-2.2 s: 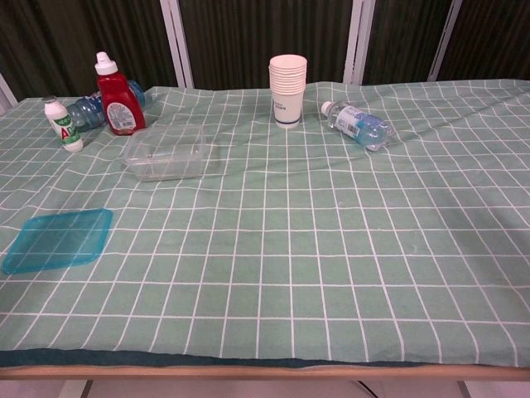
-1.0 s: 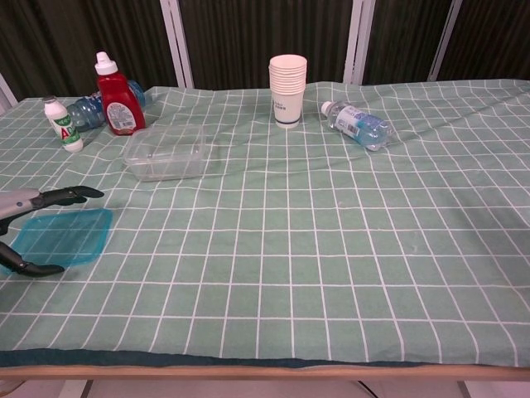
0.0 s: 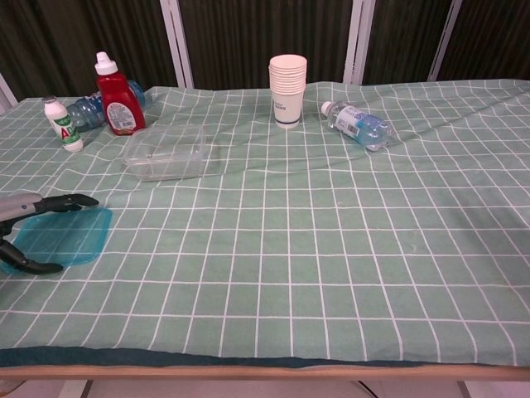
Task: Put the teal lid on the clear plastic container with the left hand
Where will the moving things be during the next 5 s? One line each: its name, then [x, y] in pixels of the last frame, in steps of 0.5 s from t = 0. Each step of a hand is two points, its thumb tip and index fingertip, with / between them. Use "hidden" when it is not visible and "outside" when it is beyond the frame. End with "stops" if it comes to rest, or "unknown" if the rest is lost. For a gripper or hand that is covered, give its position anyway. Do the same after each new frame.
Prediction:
teal plastic lid: [58, 239] [52, 239] [51, 228] [70, 157] [115, 120] [143, 123] [153, 134] [158, 138] [159, 141] [159, 141] [156, 144]
left robot hand: [64, 268]/[99, 203] [59, 268]/[93, 201] [57, 258]/[93, 187] [77, 188]/[111, 110] [123, 146]/[153, 83] [153, 144]/[177, 93] [164, 153]/[186, 106] [169, 157]/[190, 110] [171, 160]/[191, 113] [171, 160]/[191, 113] [167, 163]/[188, 117]

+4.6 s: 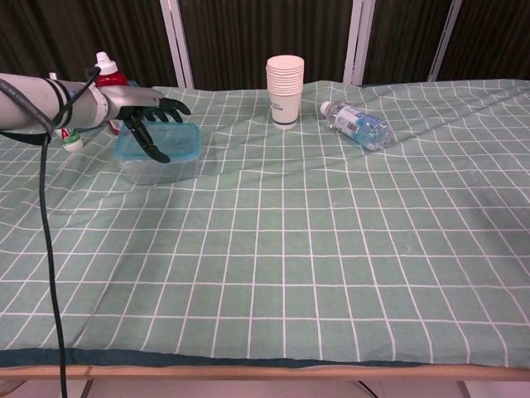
left robot hand: [170, 161]/[190, 114] [166, 163]/[187, 118] [163, 165]/[184, 120] [163, 166]/[185, 121] [155, 161]/[184, 106] [133, 178]/[169, 118] [119, 195]/[156, 136] [119, 197]/[156, 139] [119, 195]/[156, 138] [122, 158]/[151, 100] [126, 167]/[152, 114]

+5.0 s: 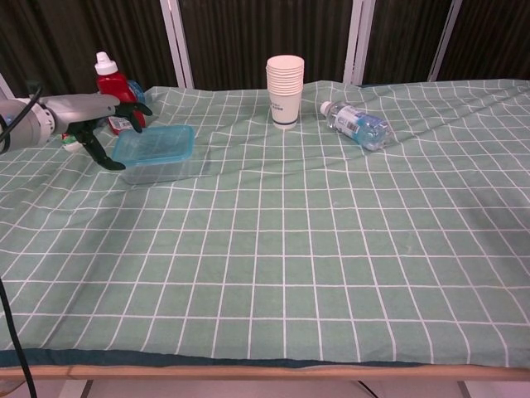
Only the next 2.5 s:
left robot hand: [126, 167]/[152, 114] [121, 172]/[149, 119] [120, 176]/[147, 124] [121, 179]/[149, 127] [122, 182]/[150, 129] [125, 173]/[155, 120]

